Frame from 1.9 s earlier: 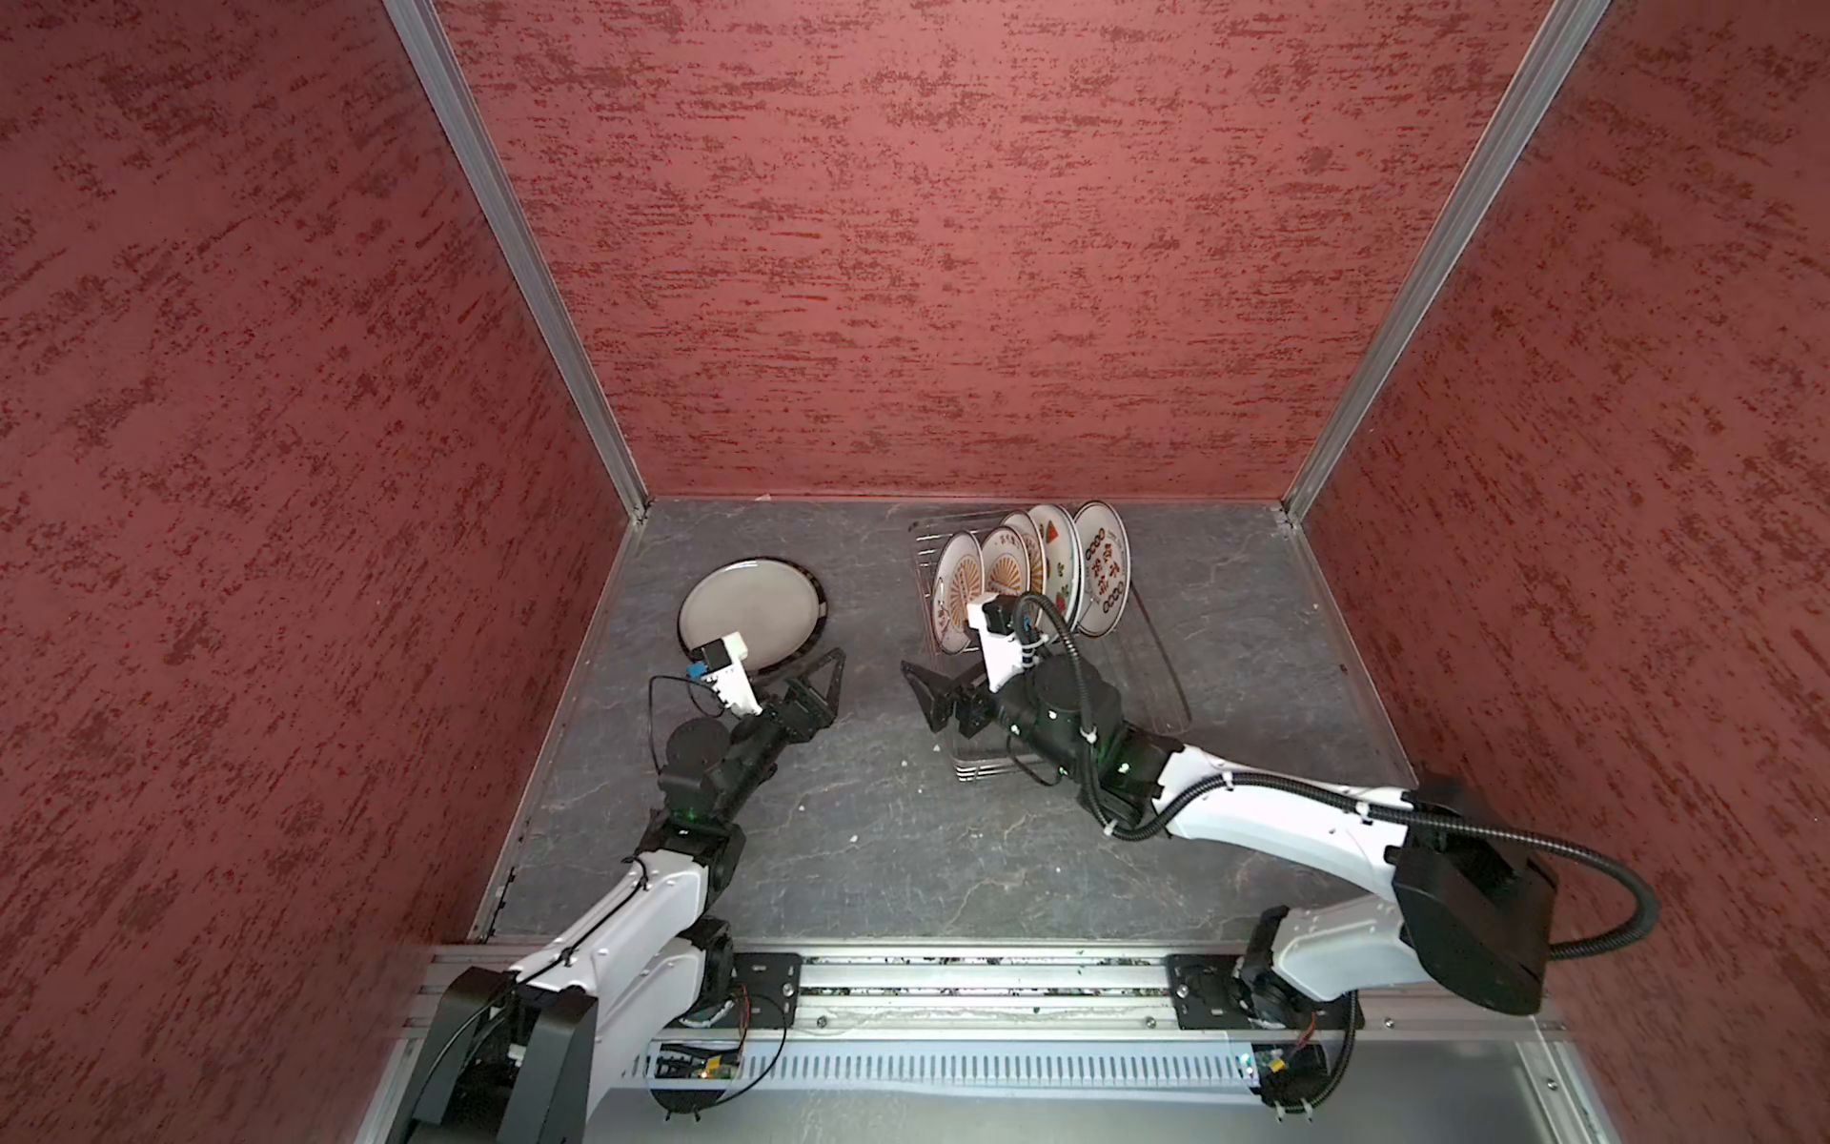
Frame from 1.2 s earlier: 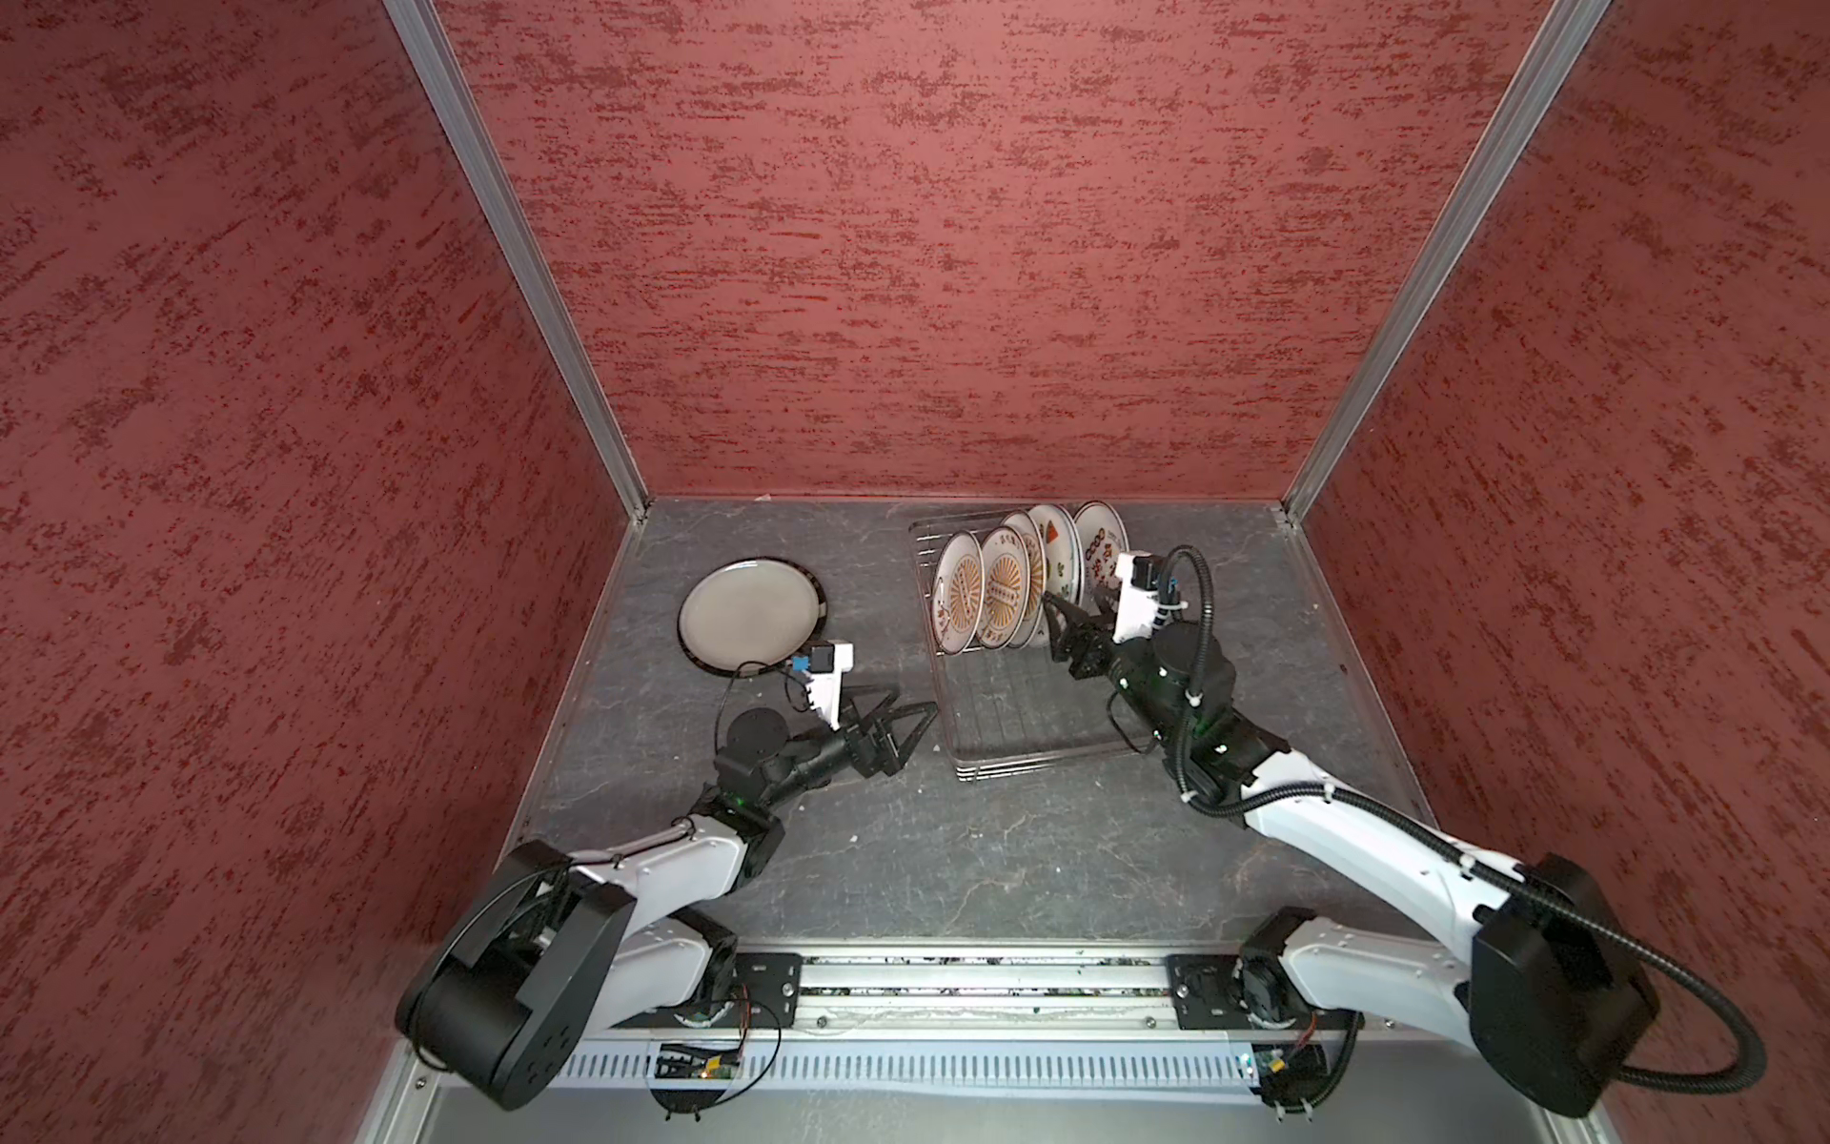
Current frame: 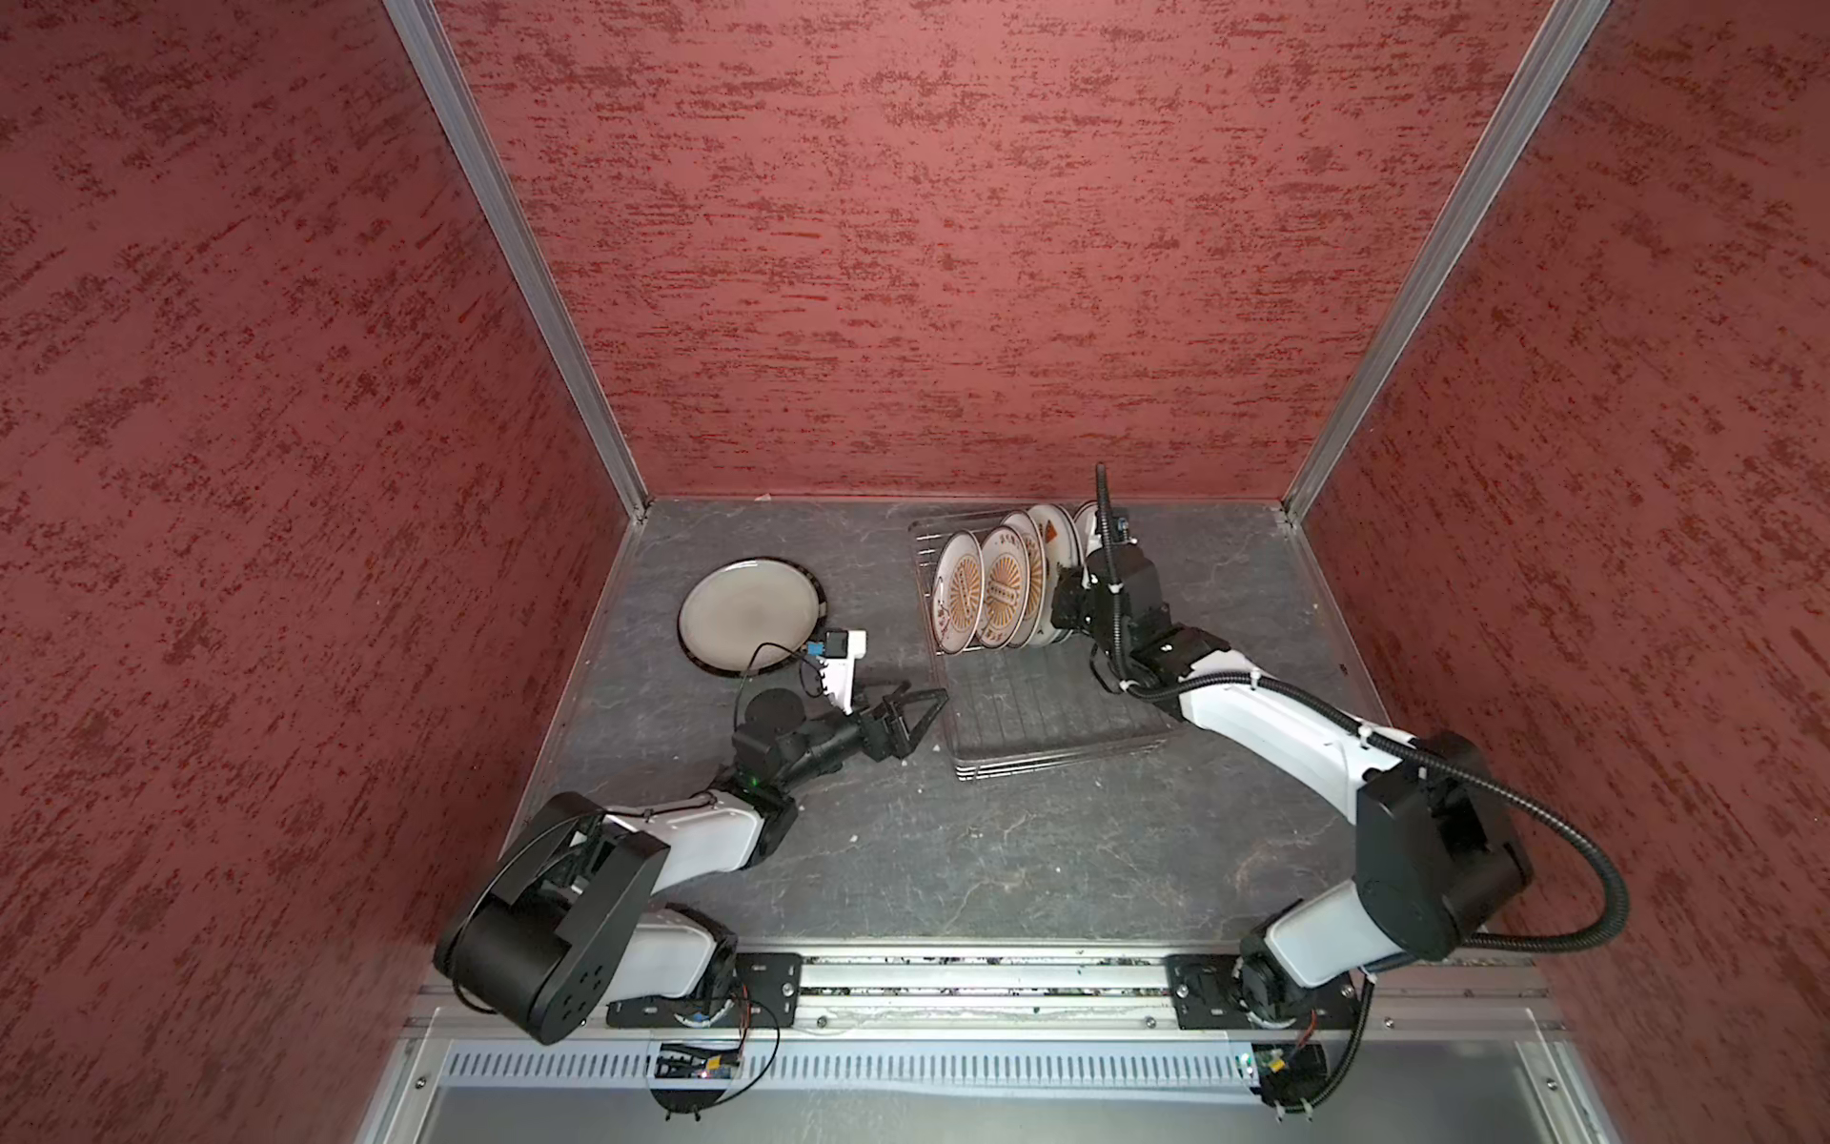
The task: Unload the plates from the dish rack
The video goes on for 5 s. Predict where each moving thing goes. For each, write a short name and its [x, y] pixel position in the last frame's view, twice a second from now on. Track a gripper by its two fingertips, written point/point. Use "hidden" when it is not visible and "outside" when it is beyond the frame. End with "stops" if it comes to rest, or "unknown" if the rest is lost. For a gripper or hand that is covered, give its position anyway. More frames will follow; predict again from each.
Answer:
white plate with watermelon pattern: [1049, 575] [1049, 575] [1049, 575] [1049, 575] [1049, 575] [1049, 575] [1055, 558] [1069, 564] [1087, 589] [1093, 618] [1106, 647]
robot's right gripper: [1065, 572]/[1081, 573] [1054, 574]/[1072, 575] [1053, 572]/[1071, 573] [1060, 571]/[1069, 571] [1058, 567]/[1066, 567] [1060, 559]/[1068, 558] [1078, 539]/[1087, 538] [1108, 545]/[1118, 546] [1119, 566]/[1128, 566] [1133, 590]/[1143, 590] [1146, 618]/[1156, 618]

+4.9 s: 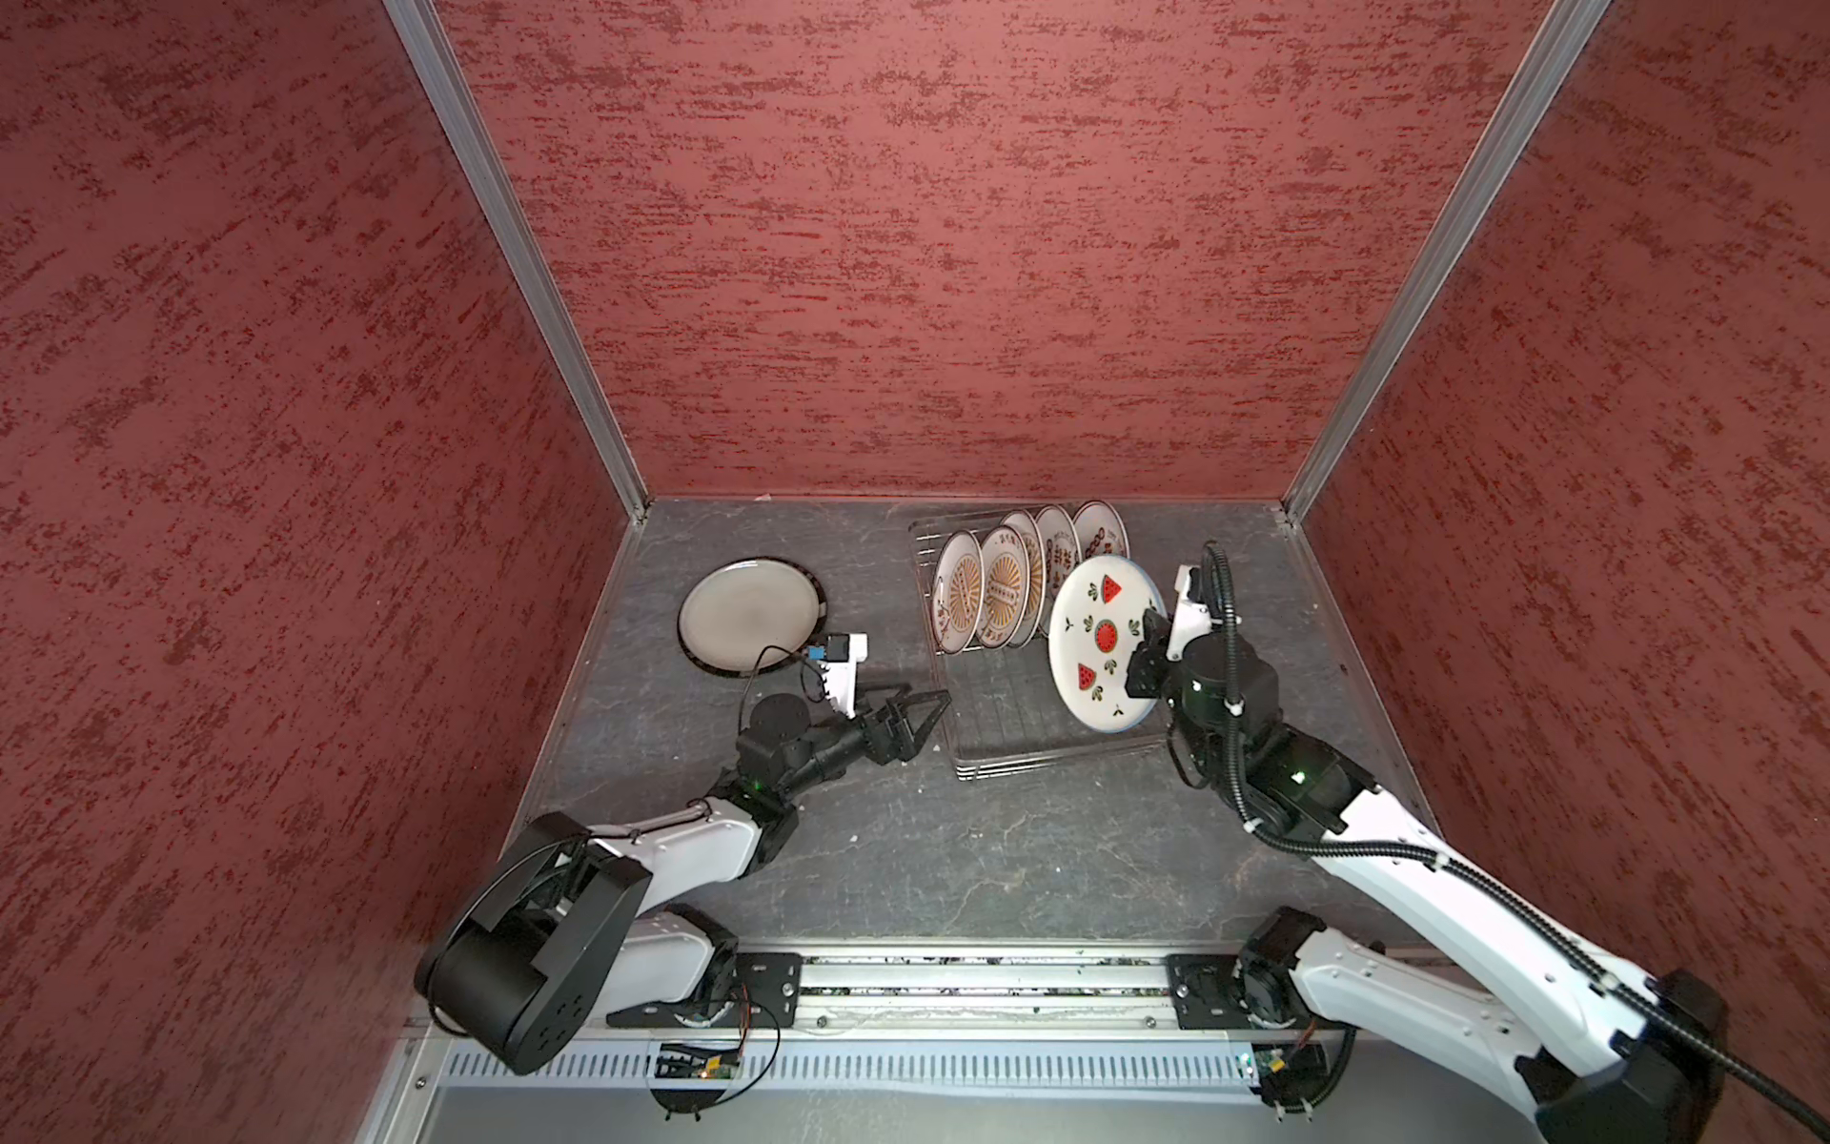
white plate with watermelon pattern: [1107, 643] [1088, 659] [1025, 666] [959, 681] [937, 681] [934, 680] [926, 670] [896, 649] [845, 633] [780, 620] [746, 613]
robot's left gripper: [911, 685]/[948, 697] [902, 681]/[939, 695] [900, 690]/[932, 702] [883, 694]/[897, 693] [885, 700]/[891, 698] [889, 695]/[891, 694] [892, 689]/[894, 688] [865, 675]/[867, 673] [797, 654]/[798, 651] [752, 653]/[753, 648] [725, 651]/[725, 646]
robot's right gripper: [1146, 615]/[1155, 615] [1134, 632]/[1143, 632] [1068, 630]/[1074, 630] [1000, 642]/[1004, 641] [978, 642]/[982, 641] [978, 638]/[982, 637] [961, 645]/[991, 635] [976, 644]/[1011, 631] [962, 653]/[1002, 630] [864, 667]/[909, 628] [817, 656]/[864, 622]

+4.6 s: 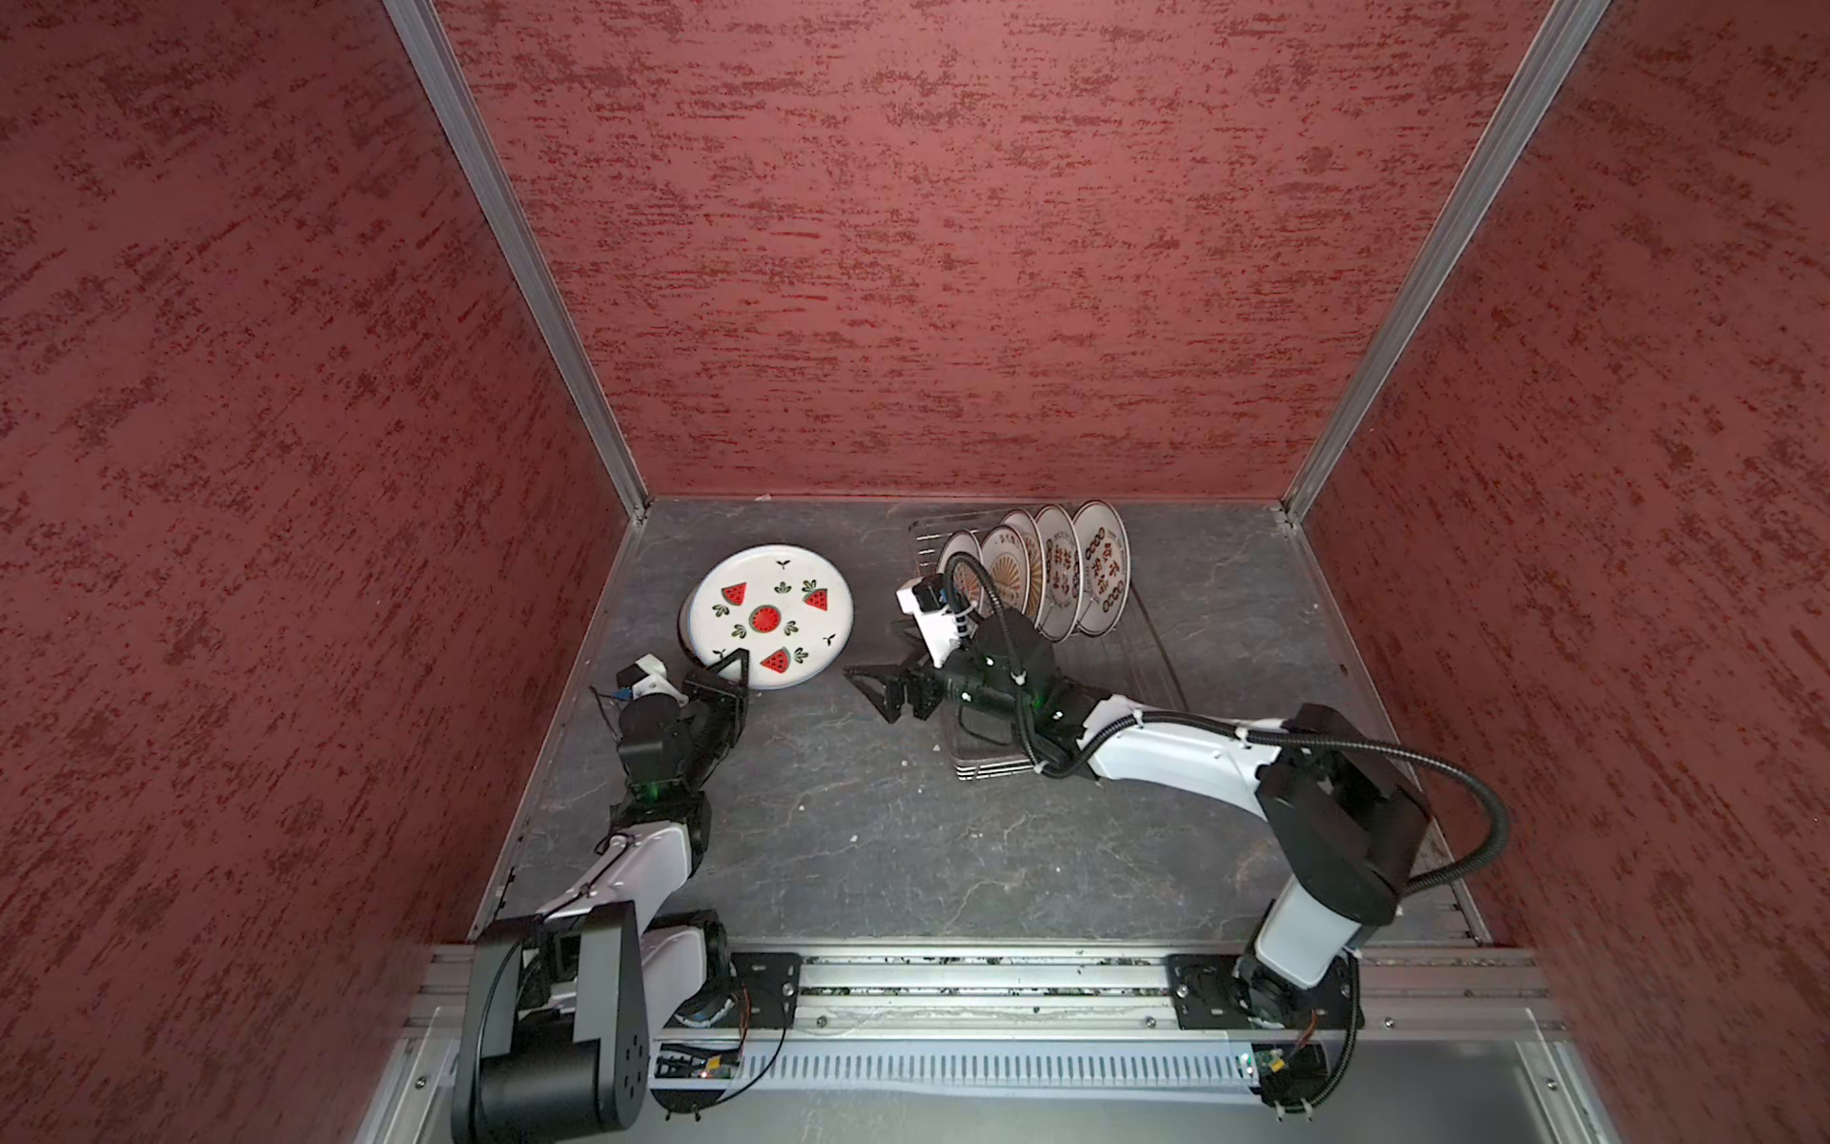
robot's left gripper: [744, 655]/[744, 651] [722, 651]/[722, 646] [720, 648]/[720, 642] [720, 649]/[721, 644] [722, 653]/[722, 647] [720, 651]/[721, 640] [716, 658]/[718, 635] [706, 664]/[709, 641] [712, 665]/[715, 643] [708, 671]/[714, 630] [702, 679]/[715, 619]
robot's right gripper: [849, 666]/[894, 626] [814, 655]/[861, 621] [808, 644]/[858, 615] [808, 648]/[859, 620] [810, 649]/[860, 621] [811, 651]/[861, 622] [811, 651]/[861, 622] [813, 655]/[863, 626] [813, 656]/[863, 627] [814, 659]/[864, 630] [803, 671]/[852, 634]

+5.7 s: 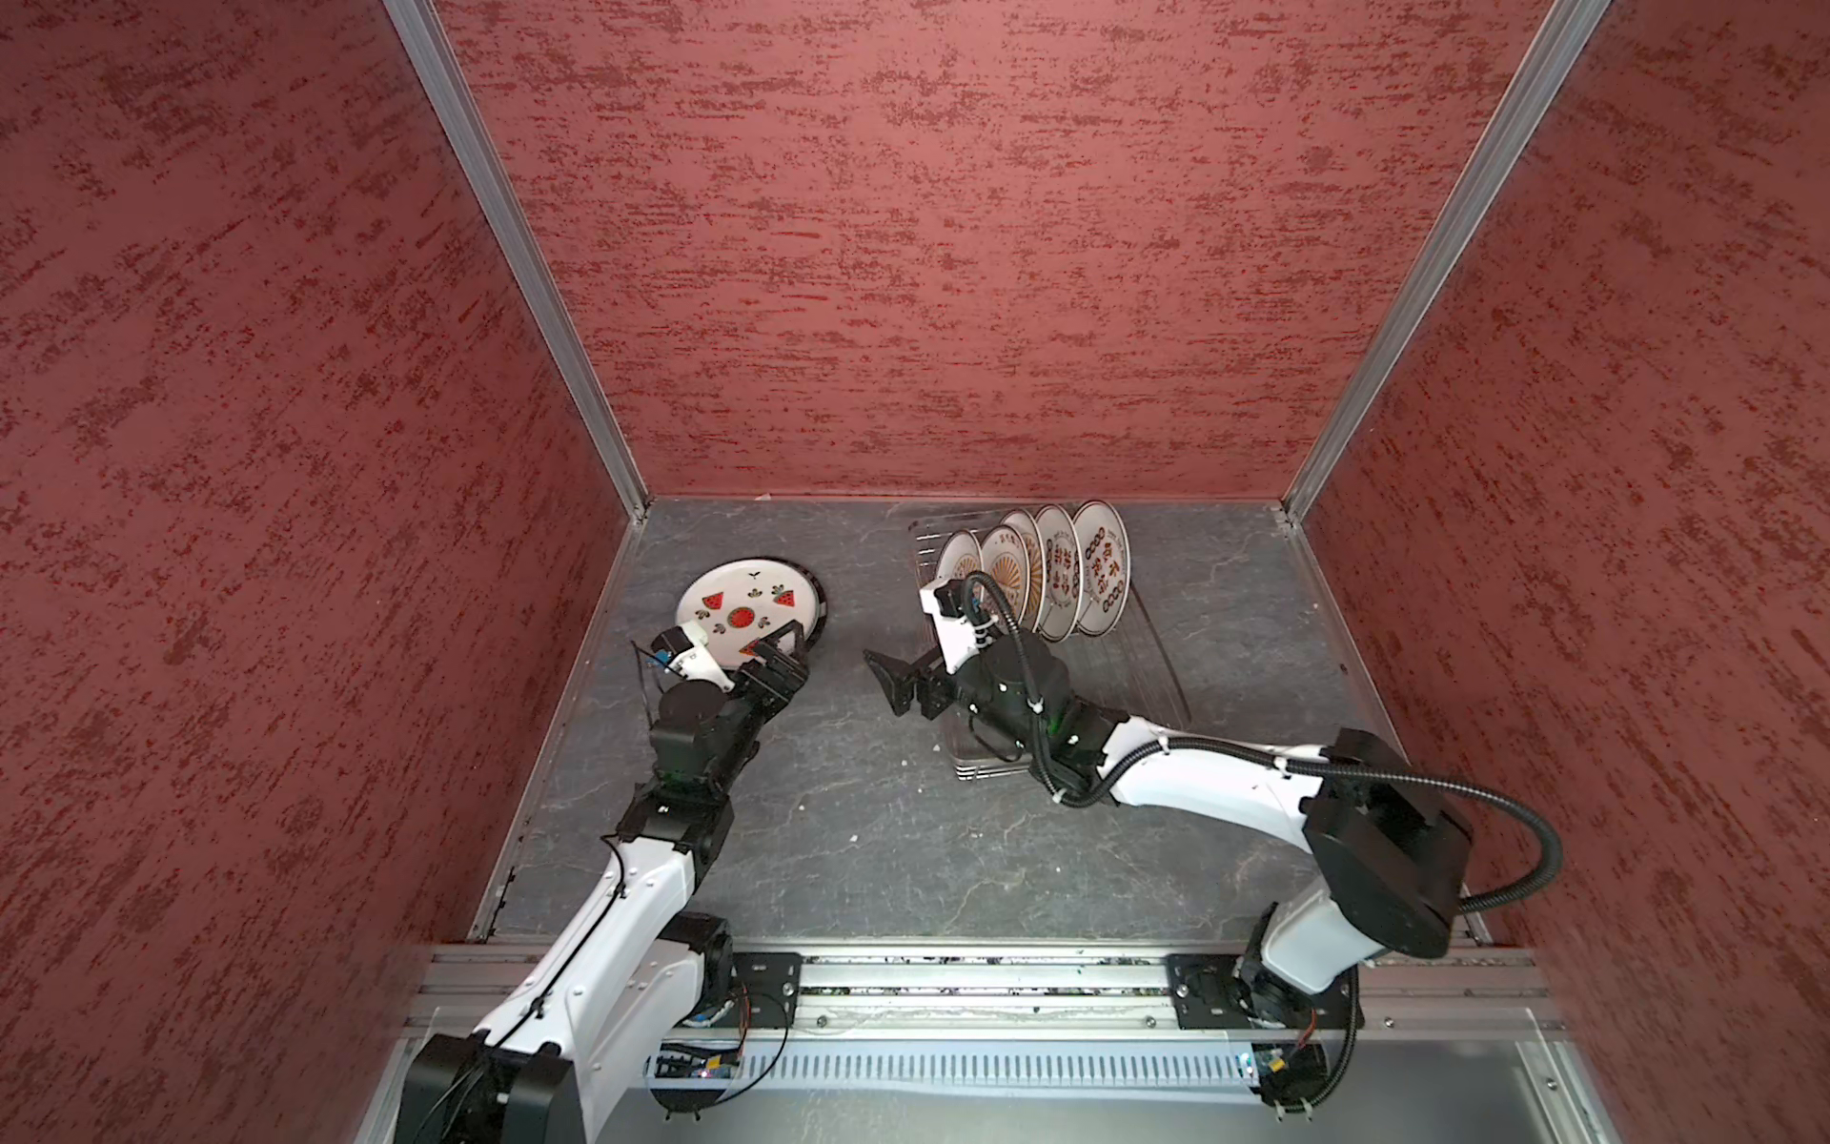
robot's left gripper: [760, 661]/[799, 626] [817, 682]/[856, 668] [809, 678]/[845, 668] [820, 682]/[855, 670] [846, 694]/[883, 690] [881, 698]/[917, 704] stops
robot's right gripper: [870, 650]/[928, 612] [960, 599]/[1028, 584] [982, 582]/[1049, 577] [1012, 576]/[1079, 576] [1052, 565]/[1102, 567] [1086, 569]/[1133, 573] [1114, 553]/[1148, 557] [1105, 552]/[1128, 554] [1113, 556]/[1125, 557] [1118, 557]/[1126, 558] [1137, 540]/[1145, 541]

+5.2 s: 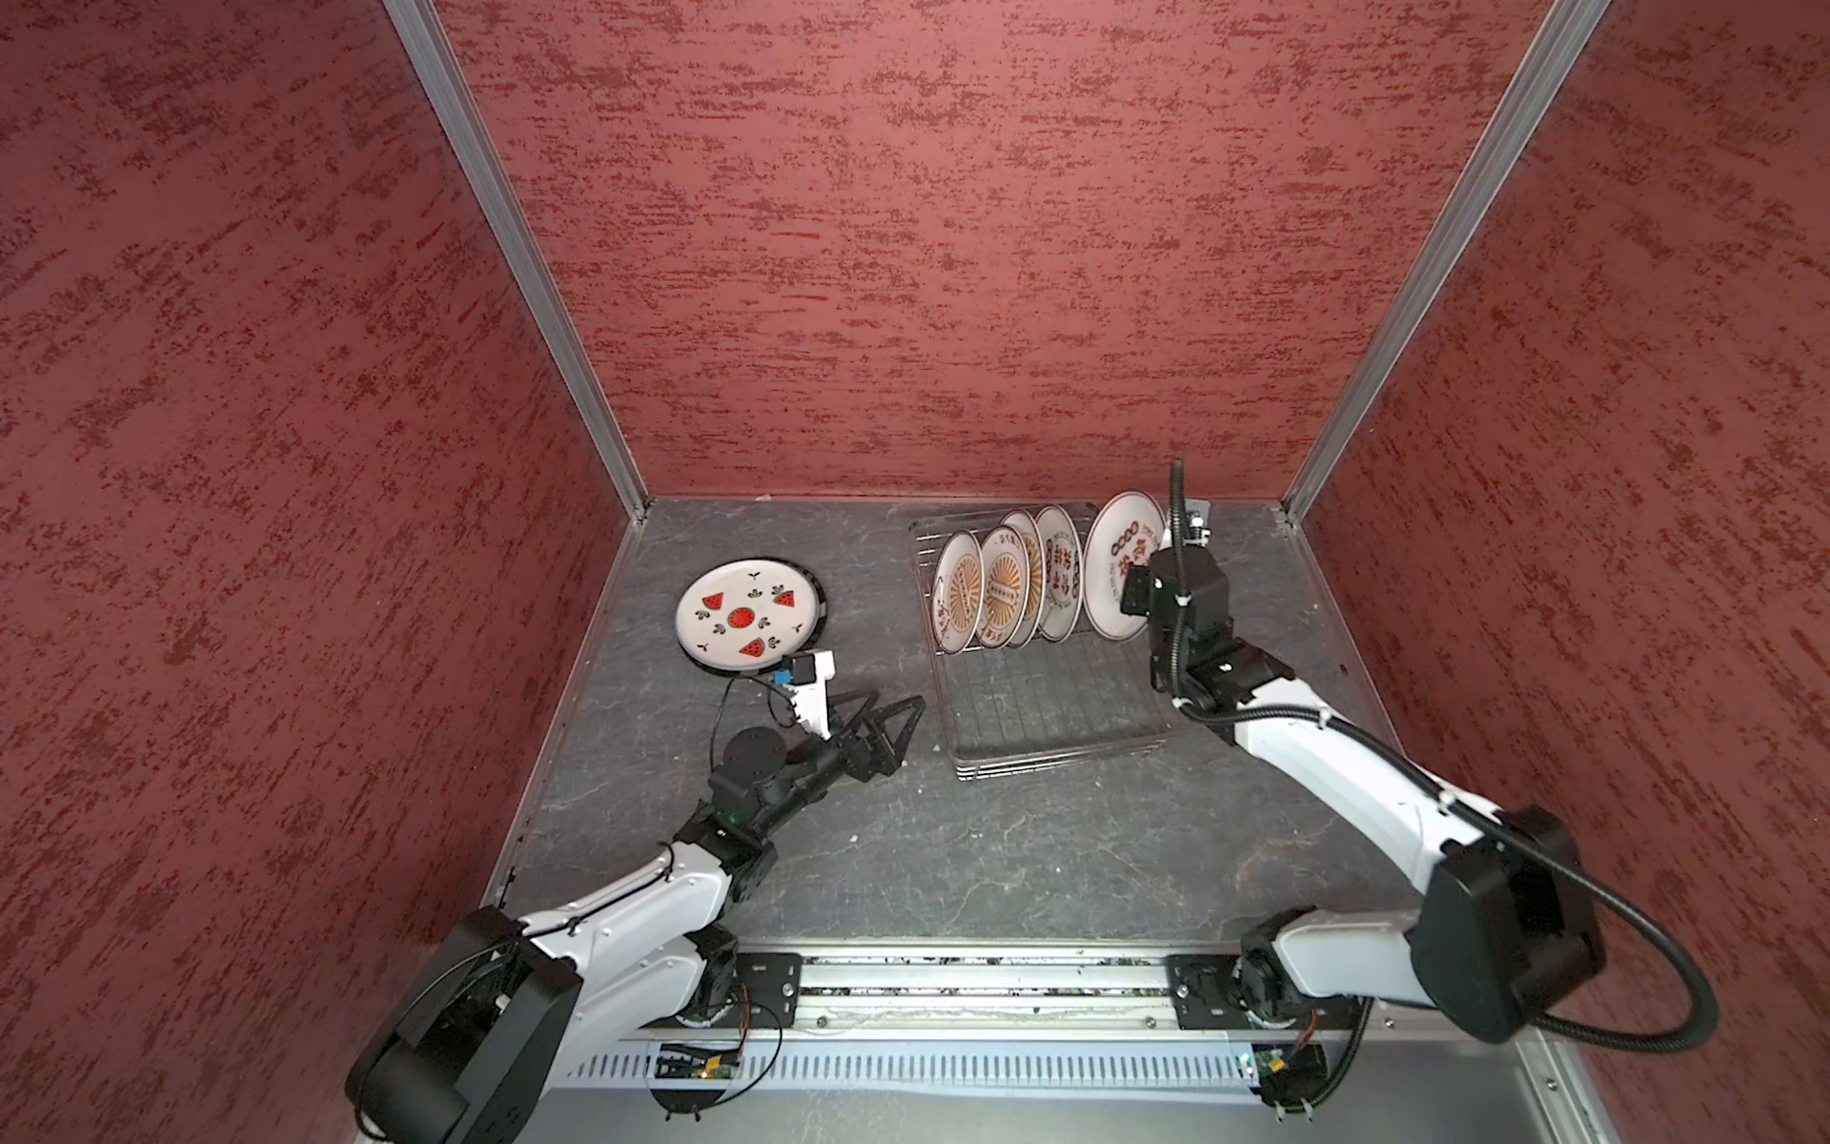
white plate with red Chinese characters: [1124, 566] [1132, 603] [1158, 609] [1090, 633] [1023, 656] [1002, 665] [995, 670] [994, 672] [988, 673] [981, 676] [958, 664]
robot's left gripper: [880, 691]/[922, 702] [874, 687]/[917, 699] [872, 689]/[916, 698] [881, 693]/[920, 702] [878, 685]/[918, 687] [884, 684]/[923, 683] [908, 677]/[928, 675] [931, 673]/[934, 673] [926, 673]/[929, 673] [921, 676]/[923, 676] [900, 668]/[902, 668]
robot's right gripper: [1157, 549]/[1166, 550] [1176, 577]/[1182, 577] [1210, 588]/[1217, 590] [1155, 620]/[1160, 620] [1074, 627]/[1076, 627] [1053, 630]/[1055, 630] [1047, 636]/[1048, 636] [1046, 638]/[1048, 638] [1036, 632]/[1040, 631] [1022, 629]/[1042, 626] [1018, 634]/[1037, 627]

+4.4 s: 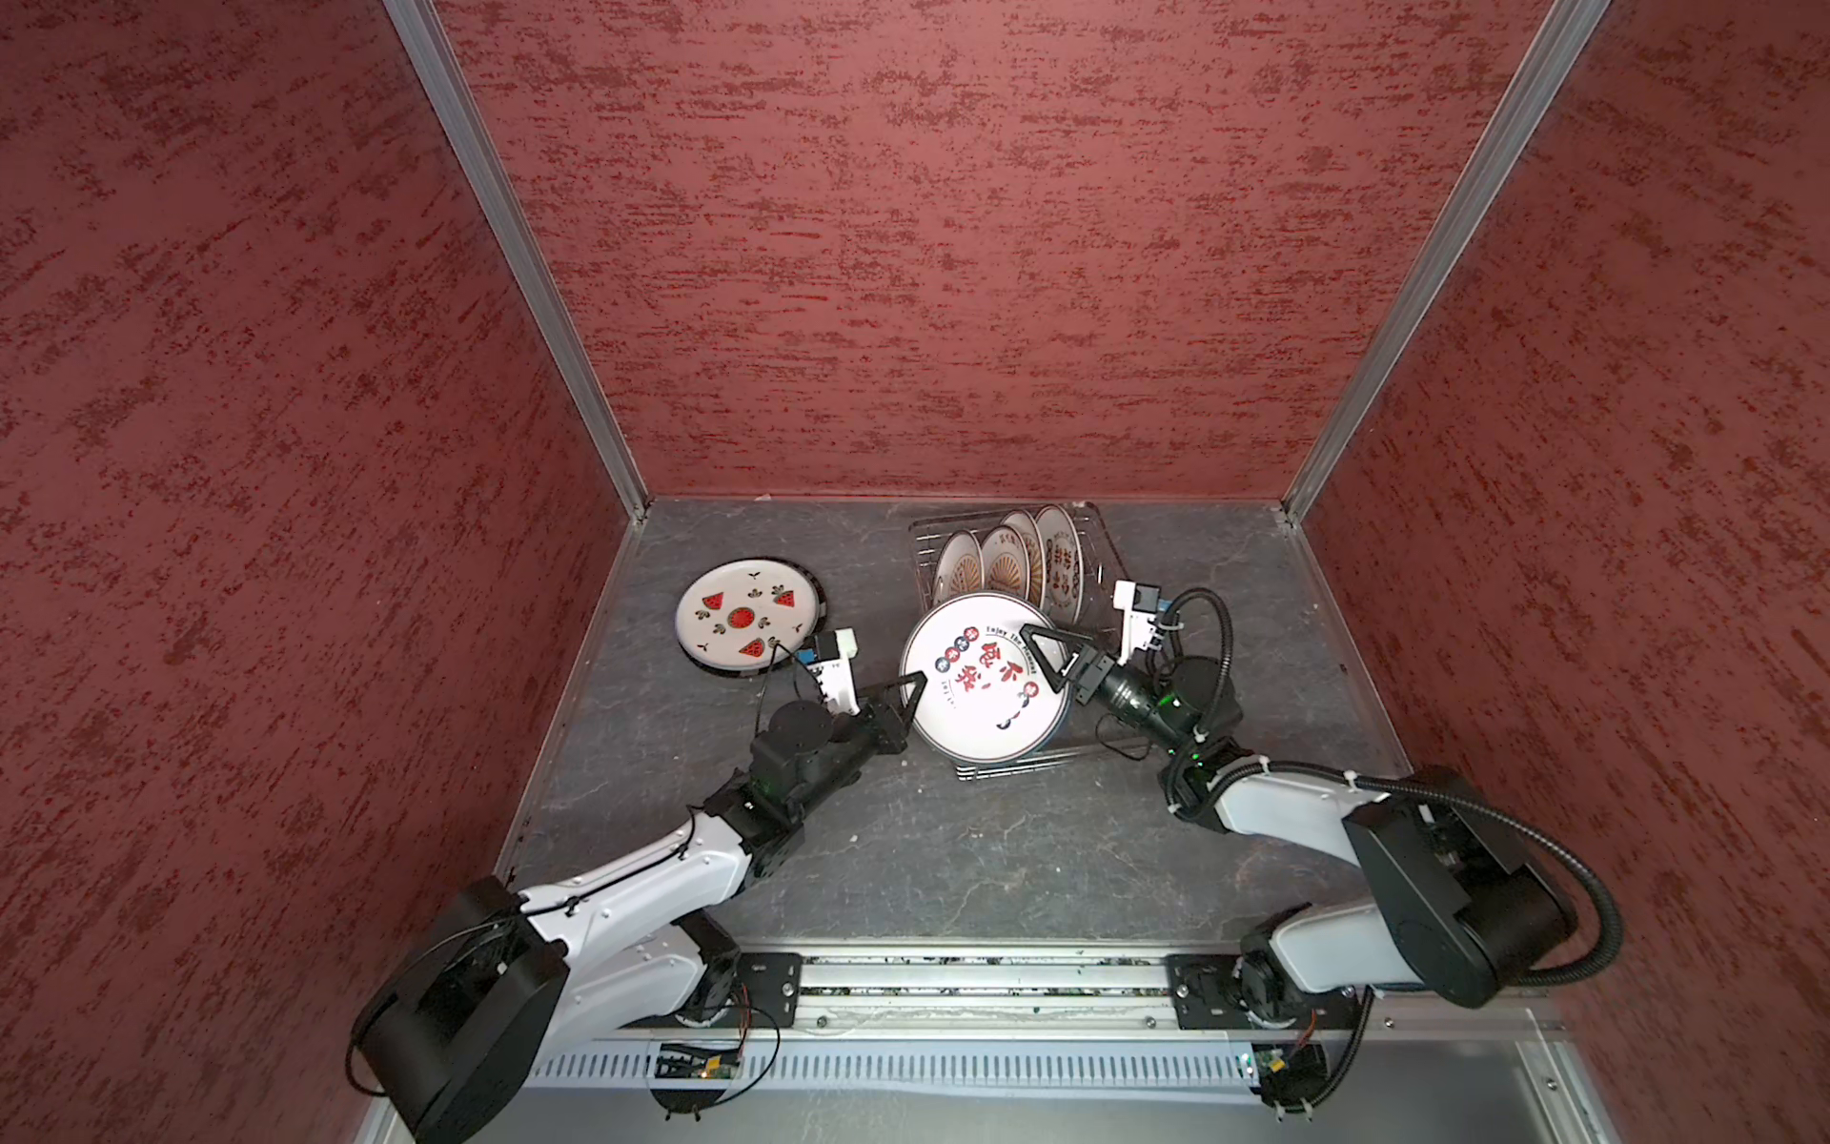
white plate with red Chinese characters: [984, 678] [972, 666] [902, 657] [845, 658] [838, 704] [847, 719] stops
robot's left gripper: [922, 677]/[925, 677] [908, 668]/[910, 668] [837, 673]/[839, 672] [789, 686]/[791, 684] [790, 739]/[791, 735] [804, 749]/[805, 745] [801, 748]/[803, 740] [802, 757]/[808, 737] [798, 758]/[810, 715] [761, 779]/[782, 714] [774, 713]/[809, 687]
robot's right gripper: [1023, 629]/[1042, 625] [1020, 632]/[1040, 627] [994, 652]/[1016, 635] [943, 675]/[980, 641] [898, 694]/[939, 650] [883, 704]/[923, 659] [877, 728]/[911, 677] [877, 730]/[910, 680] [877, 730]/[911, 679] [901, 726]/[937, 673] [998, 671]/[1052, 641]

